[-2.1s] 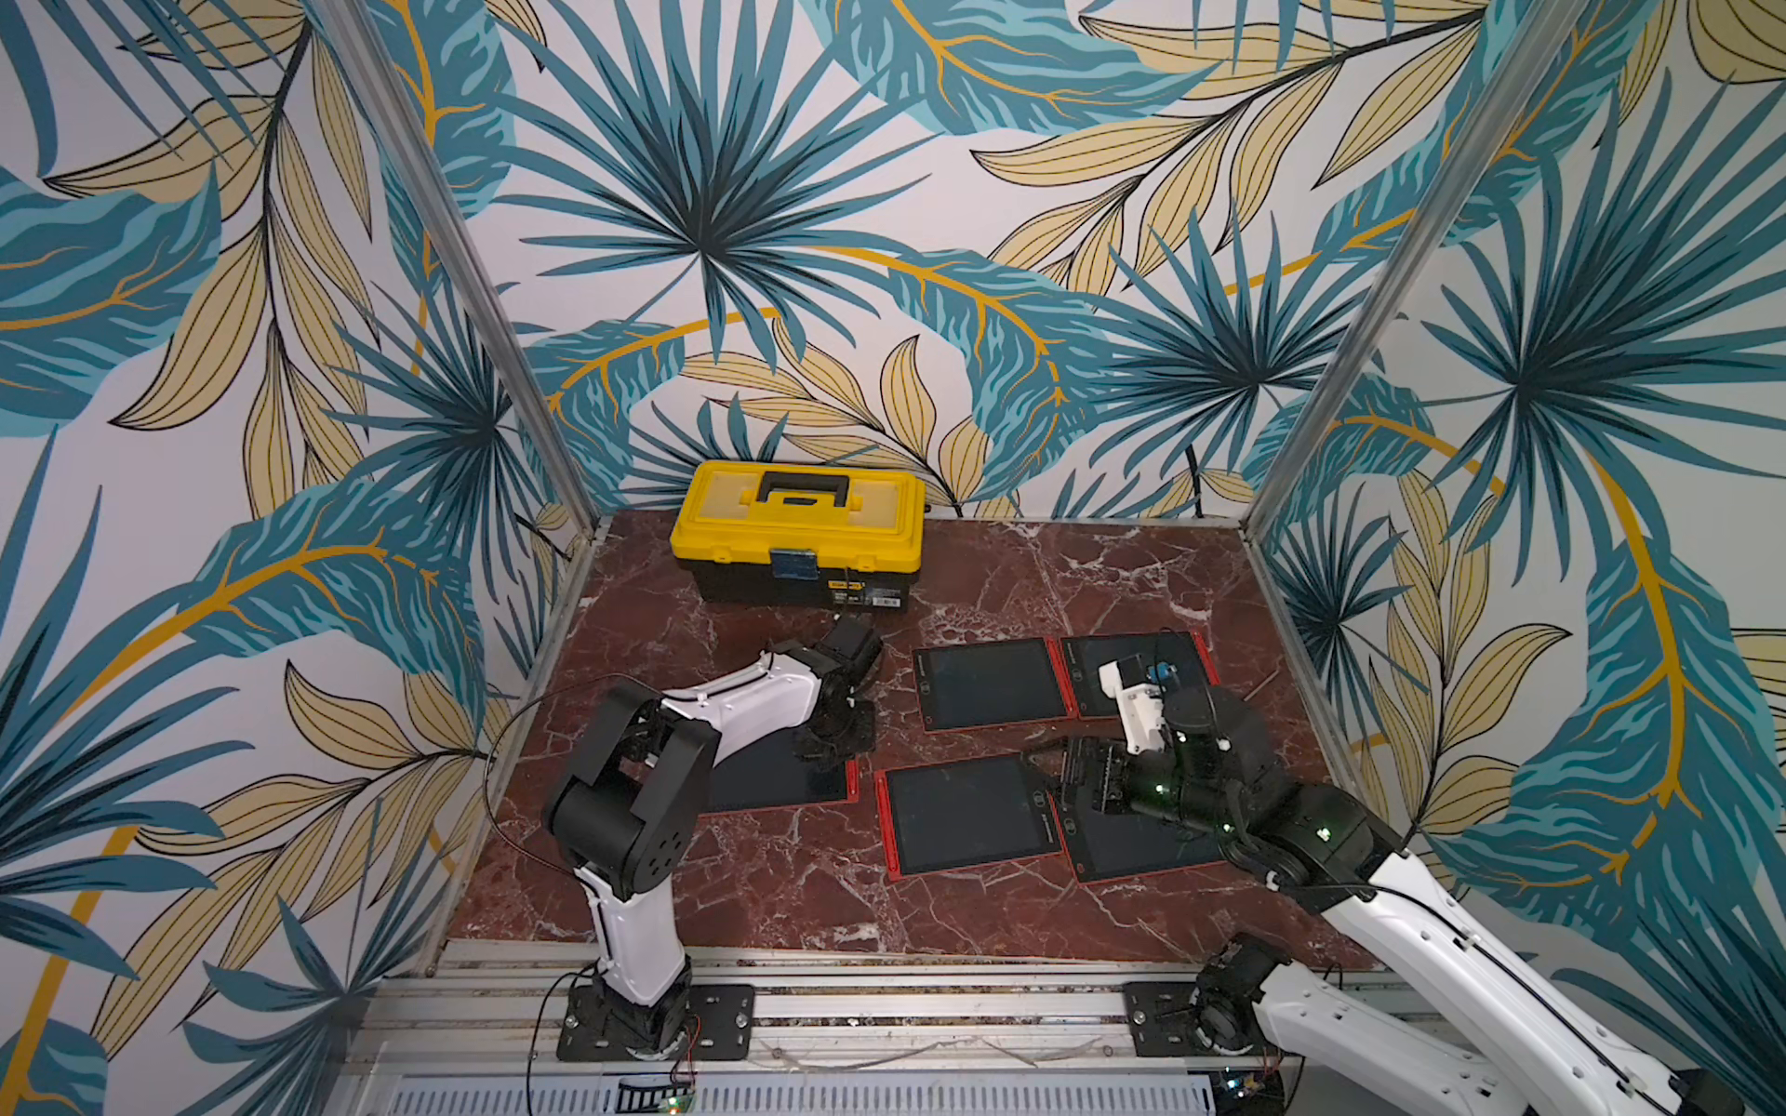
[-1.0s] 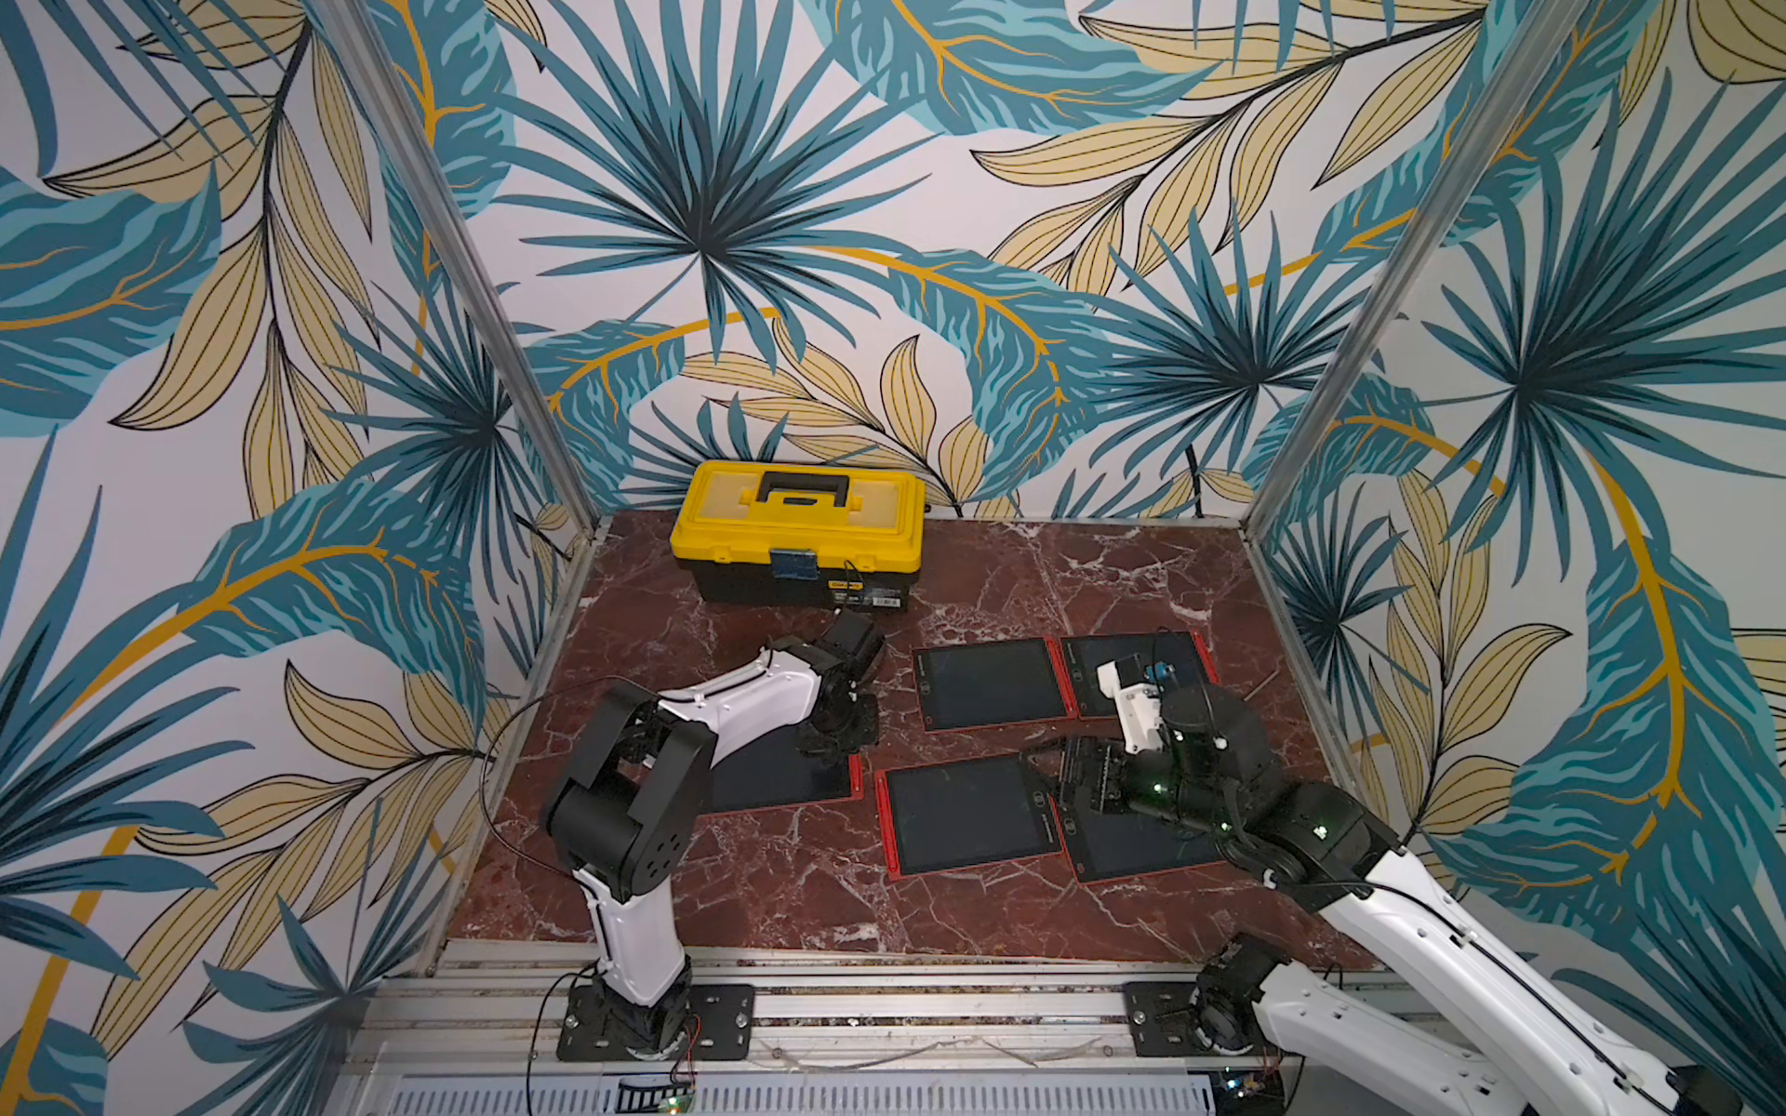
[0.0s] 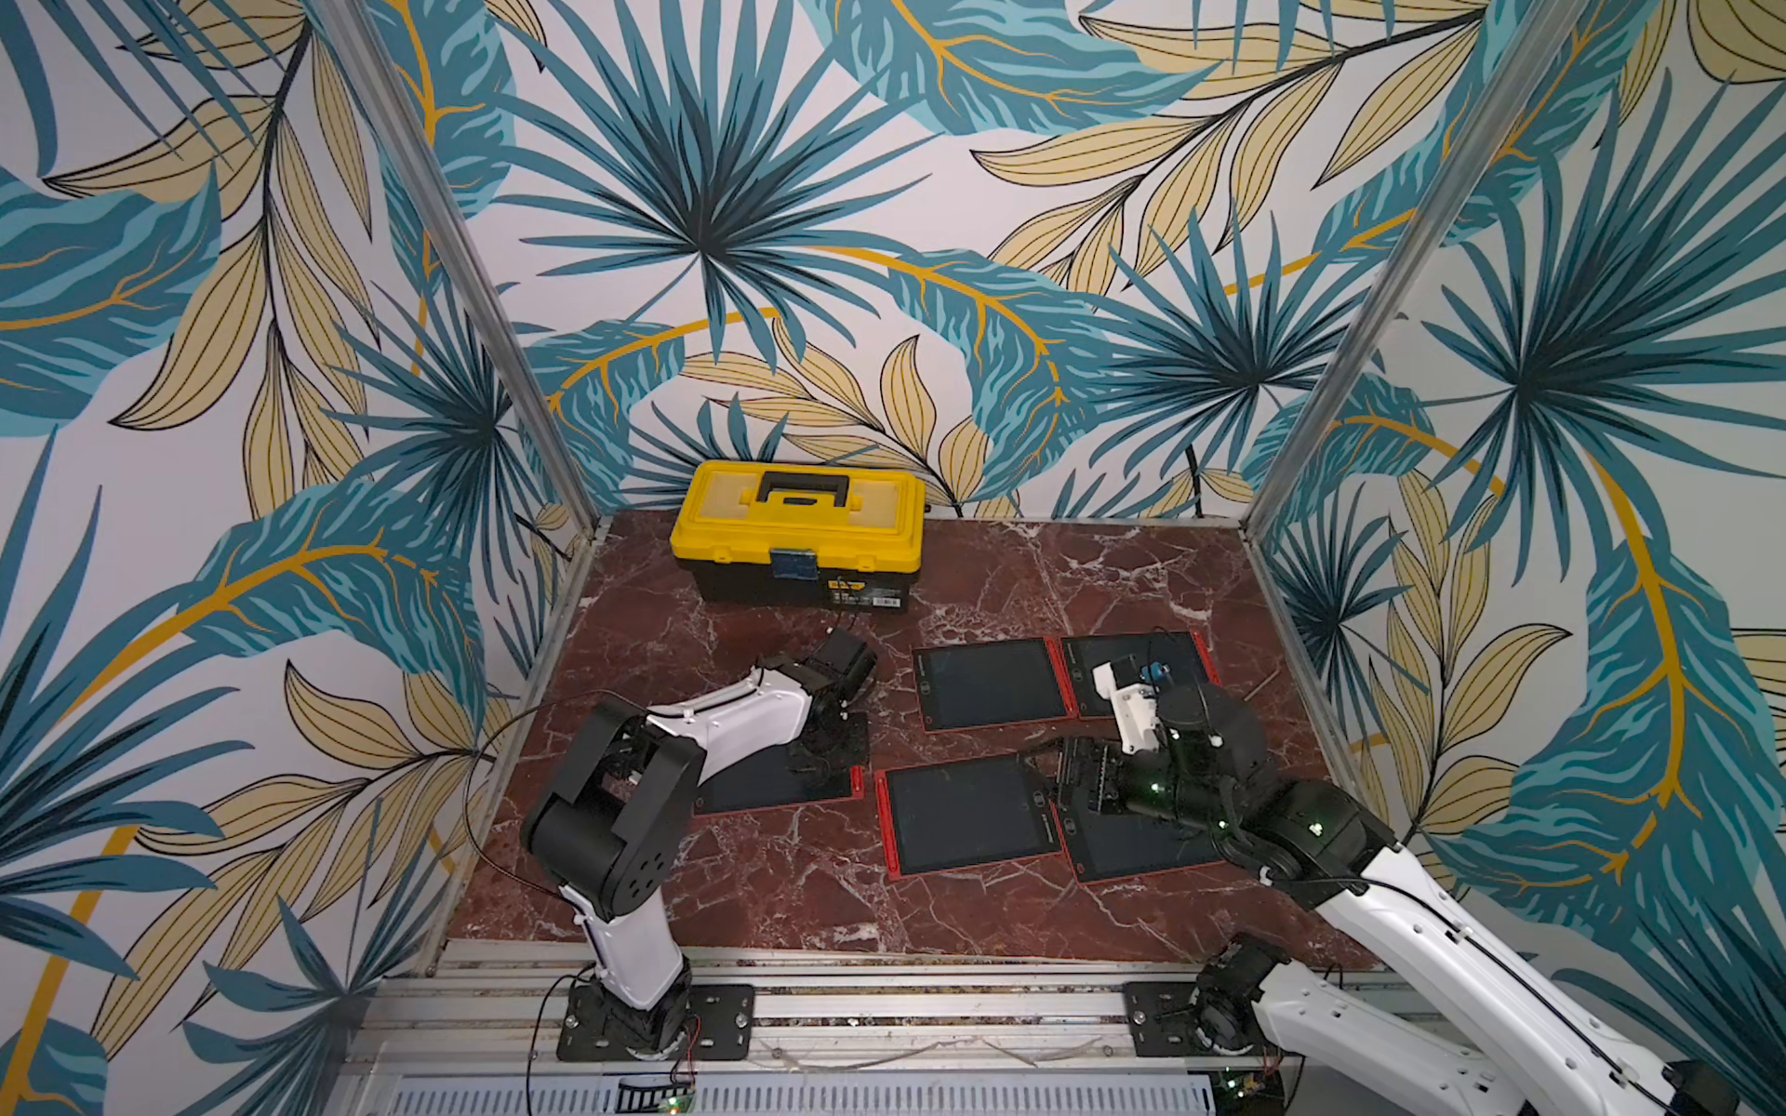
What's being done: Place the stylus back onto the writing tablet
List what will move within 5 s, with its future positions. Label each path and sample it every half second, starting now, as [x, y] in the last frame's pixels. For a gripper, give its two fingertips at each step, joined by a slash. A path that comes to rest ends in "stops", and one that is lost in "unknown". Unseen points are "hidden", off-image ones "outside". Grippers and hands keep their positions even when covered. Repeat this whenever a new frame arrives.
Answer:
left gripper: [809, 773]/[832, 776] [807, 773]/[829, 776] [815, 770]/[837, 773] [815, 770]/[837, 773] [818, 769]/[840, 771] [820, 767]/[843, 770] [823, 765]/[845, 768] [816, 753]/[839, 755] [794, 693]/[819, 691] [737, 708]/[764, 700] [698, 723]/[725, 712]
right gripper: [1019, 753]/[1035, 795] [1019, 753]/[1035, 795] [1019, 753]/[1035, 795] [1024, 756]/[1038, 795] [1023, 756]/[1038, 795] [1021, 756]/[1038, 795] [1021, 756]/[1038, 795] [1035, 745]/[1050, 785] [1077, 717]/[1084, 747] [1113, 702]/[1120, 728] [1134, 692]/[1145, 711]

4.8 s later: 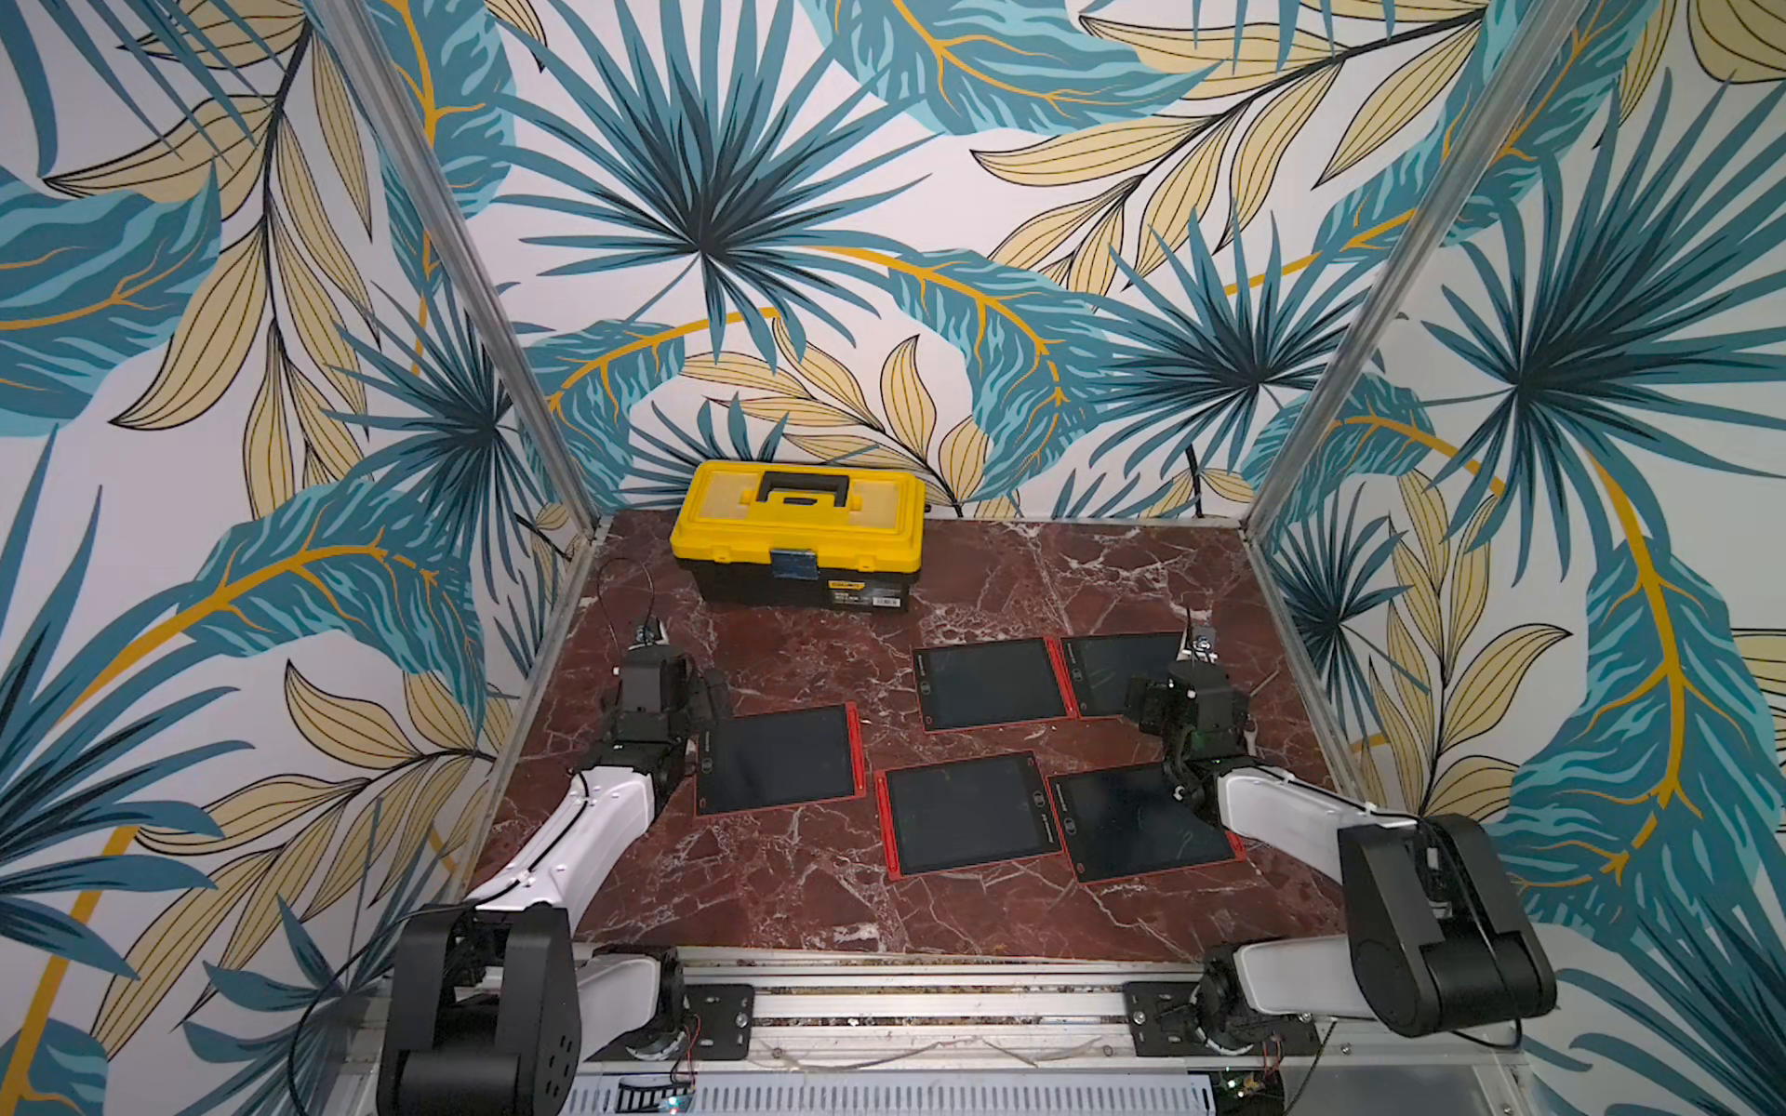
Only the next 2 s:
left gripper: [698, 728]/[725, 717] [699, 716]/[725, 704] [700, 703]/[725, 692] [709, 689]/[734, 678] [712, 686]/[737, 675]
right gripper: [1133, 695]/[1141, 720] [1136, 689]/[1150, 697] [1139, 684]/[1158, 675] stops

